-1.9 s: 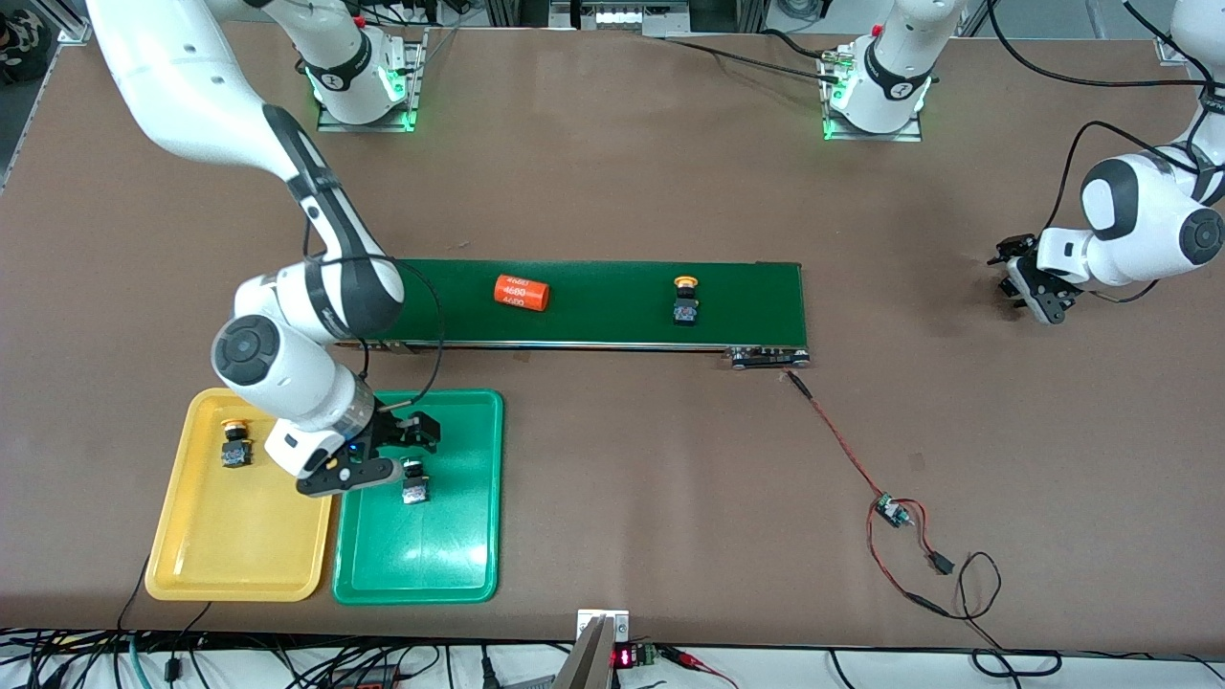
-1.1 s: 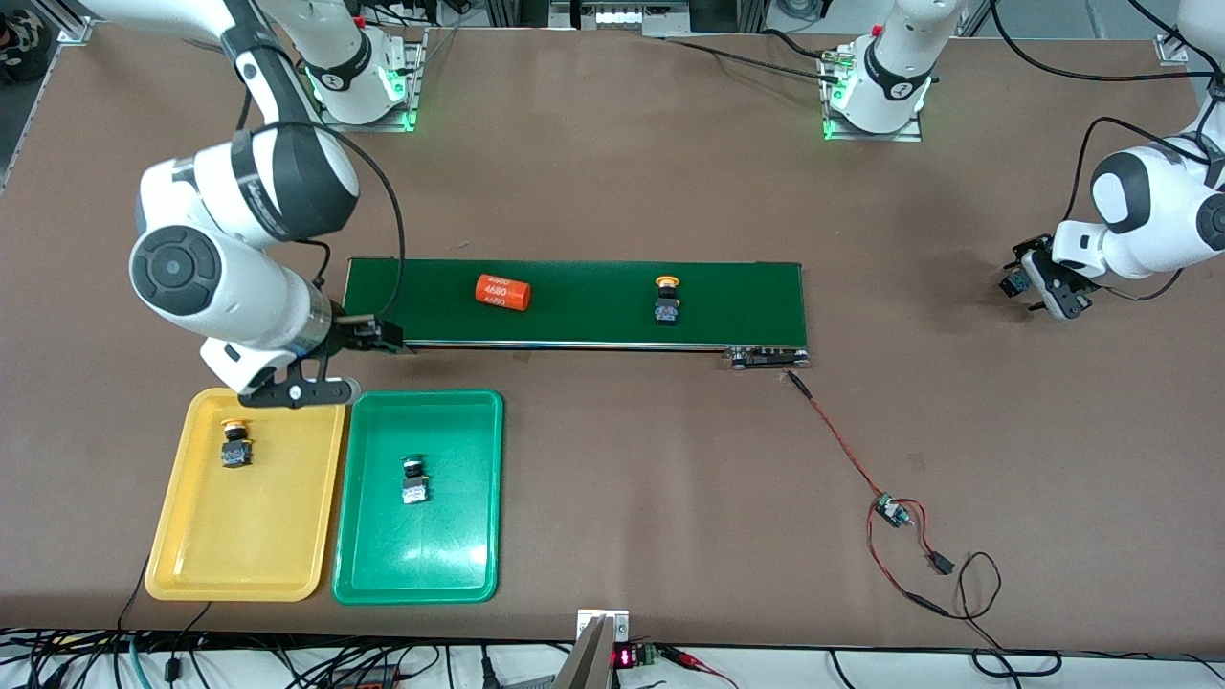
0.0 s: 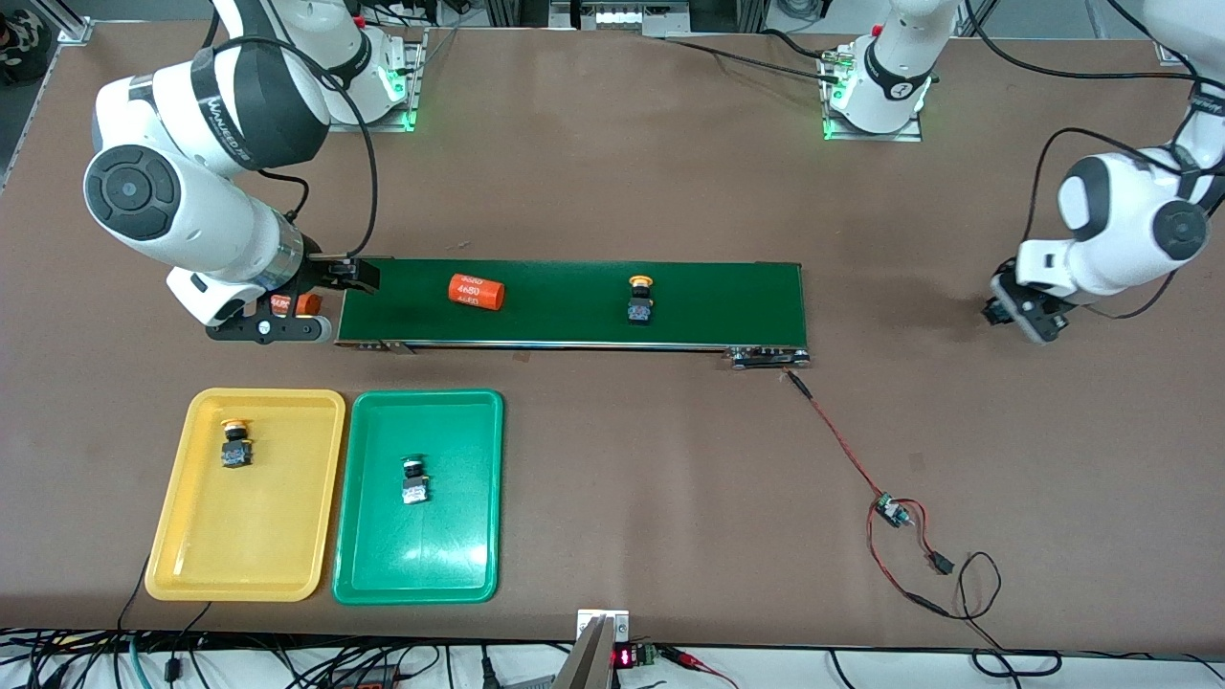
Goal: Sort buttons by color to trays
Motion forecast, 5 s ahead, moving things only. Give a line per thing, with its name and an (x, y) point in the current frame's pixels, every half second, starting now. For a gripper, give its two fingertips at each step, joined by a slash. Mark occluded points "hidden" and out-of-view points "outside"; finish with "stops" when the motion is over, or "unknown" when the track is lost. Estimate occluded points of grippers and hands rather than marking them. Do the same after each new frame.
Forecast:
yellow-capped push button: (639, 300) (628, 300) (619, 299) (608, 299) (596, 299) (585, 299) (572, 299) (561, 299) (552, 297) (543, 296) (538, 295)
green-capped push button: (997, 310) hidden hidden hidden (755, 306) (758, 309) (759, 310) (752, 310) (741, 310) (730, 310) (719, 310)
orange cylinder: (477, 291) (464, 291) (454, 291) (444, 291) (433, 291) (422, 291) (408, 291) (397, 289) (386, 289) (375, 289) (362, 290)
robot's left gripper: (995, 301)/(1009, 318) (894, 311)/(912, 326) (803, 295)/(824, 307) (752, 298)/(773, 307) (748, 308)/(769, 315) (754, 313)/(777, 318) (752, 314)/(800, 325) (809, 311)/(866, 318) (923, 316)/(987, 313) (982, 309)/(1051, 303) (1002, 313)/(1073, 306)
robot's right gripper: (305, 288)/(367, 289) (335, 316)/(392, 317) (367, 317)/(423, 318) (372, 291)/(427, 293) (415, 285)/(467, 289) (431, 285)/(484, 286) (436, 279)/(488, 282) (459, 286)/(510, 288) (484, 289)/(535, 291) (499, 295)/(549, 297) (497, 300)/(546, 301)

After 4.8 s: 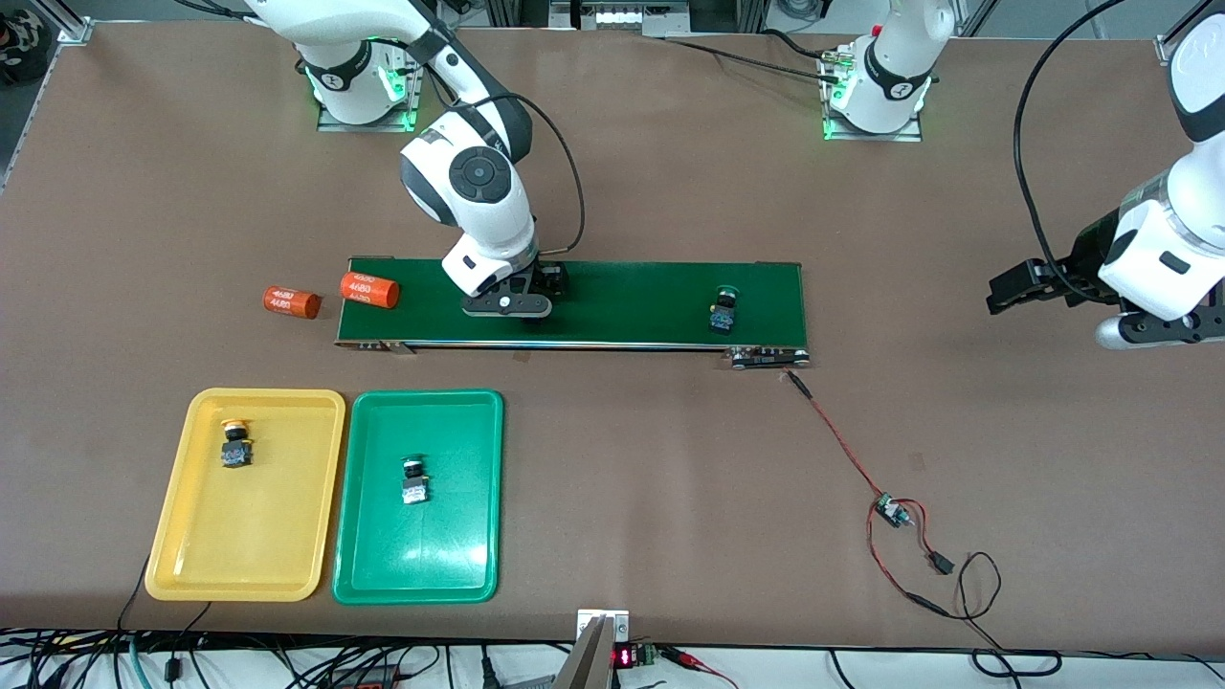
yellow-capped push button: (538, 295) hidden hidden hidden hidden hidden (213, 410) (236, 430) (255, 441) (269, 443) (276, 444)
green-capped push button: (723, 310) (712, 310) (700, 310) (689, 310) (676, 310) (663, 309) (651, 308) (641, 308) (630, 308) (619, 308) (607, 308)
orange cylinder: (369, 289) (353, 291) (336, 293) (320, 295) (328, 263) (335, 253) stops
robot's left gripper: (992, 307)/(1063, 300) (1008, 315)/(1080, 311) (1029, 315)/(1101, 309) (1049, 293)/(1126, 289) (1048, 291)/(1126, 288) (1047, 288)/(1128, 284) (1062, 286)/(1140, 284) stops
robot's right gripper: (500, 297)/(550, 298) (495, 304)/(540, 305) (498, 317)/(521, 318) (418, 332)/(444, 334) (300, 359)/(330, 358) (218, 389)/(247, 386) (199, 417)/(227, 415) (219, 441)/(245, 438) (248, 447)/(272, 446) (241, 448)/(284, 446) (239, 442)/(289, 440)

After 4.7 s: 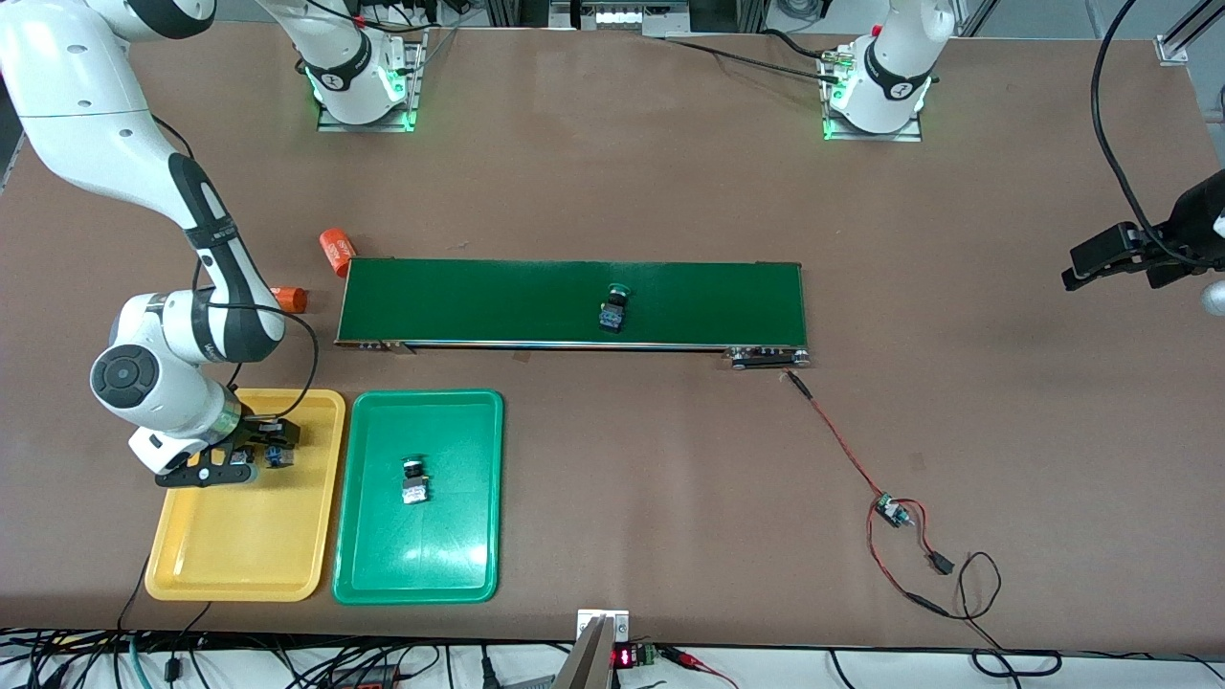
green-capped push button: (614, 308) (602, 308) (591, 308) (580, 308) (569, 308) (557, 308) (545, 308) (533, 308) (520, 308) (507, 308) (494, 308)
robot's right gripper: (238, 447)/(288, 444) (236, 433)/(288, 431) (234, 398)/(289, 398) (274, 348)/(330, 357) (340, 323)/(396, 333) (395, 310)/(452, 319) (433, 331)/(487, 336) (435, 319)/(487, 323) (422, 299)/(475, 307) (438, 295)/(489, 305) (444, 303)/(494, 313)

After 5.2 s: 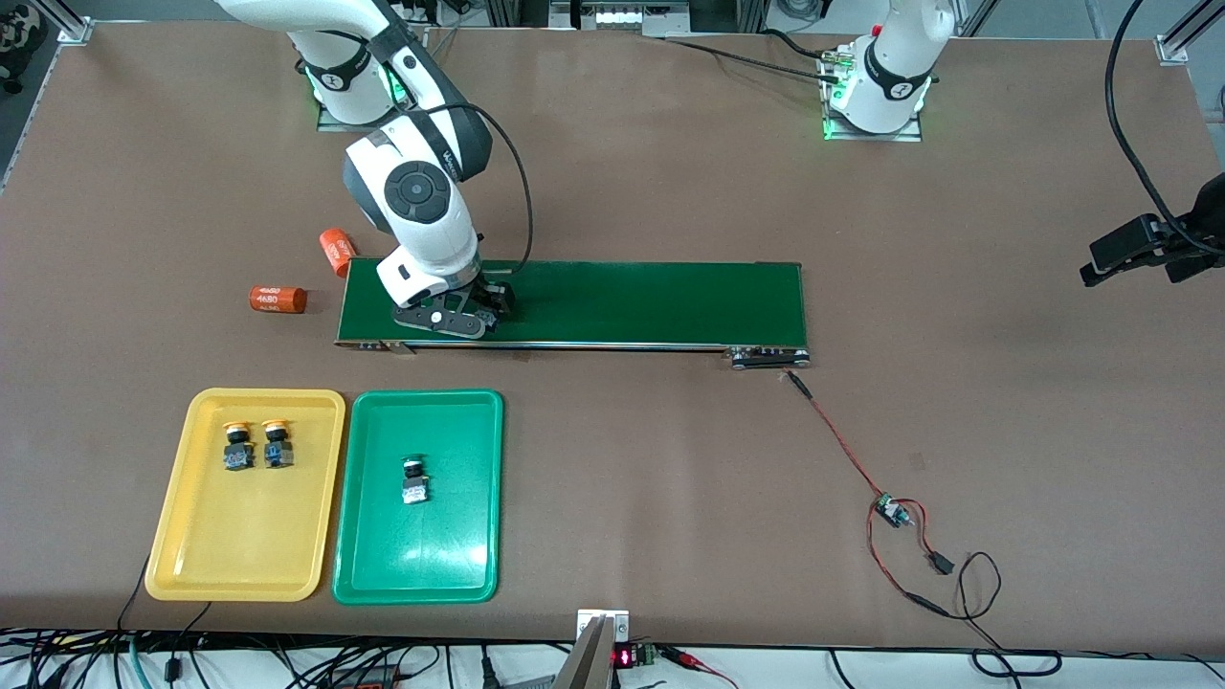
green-capped push button: (490, 308) (479, 308) (470, 311) (463, 314) hidden hidden hidden (364, 473) (367, 482) (379, 493) (385, 500)
robot's right gripper: (445, 304)/(494, 314) (446, 307)/(495, 316) (447, 316)/(483, 322) (447, 322)/(470, 326) (405, 344)/(431, 348) (316, 395)/(345, 395) (325, 459)/(352, 454) (362, 490)/(386, 481) (354, 497)/(377, 487) (359, 502)/(389, 488) (352, 502)/(400, 482)

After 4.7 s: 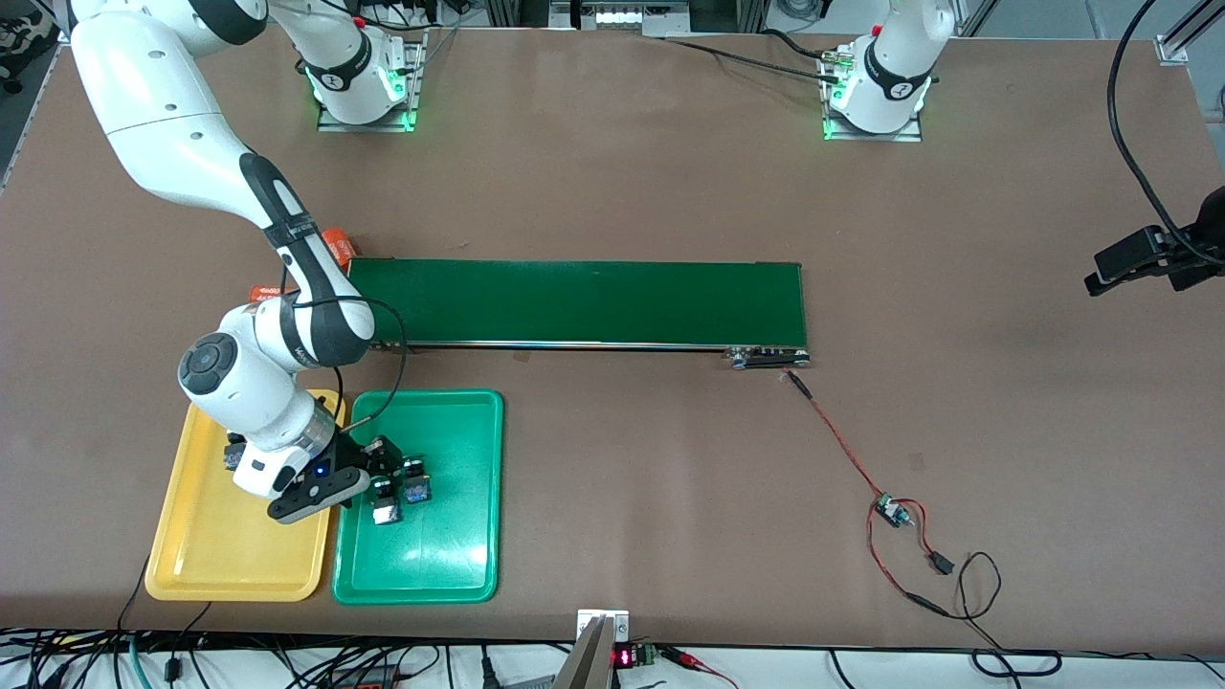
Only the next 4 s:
robot's right gripper: (351, 503)/(396, 483) (349, 498)/(398, 479) (310, 456)/(365, 441) (226, 372)/(290, 364) (132, 284)/(207, 283) (88, 226)/(163, 234) (113, 222)/(186, 228) (107, 218)/(179, 226) (86, 217)/(158, 227)

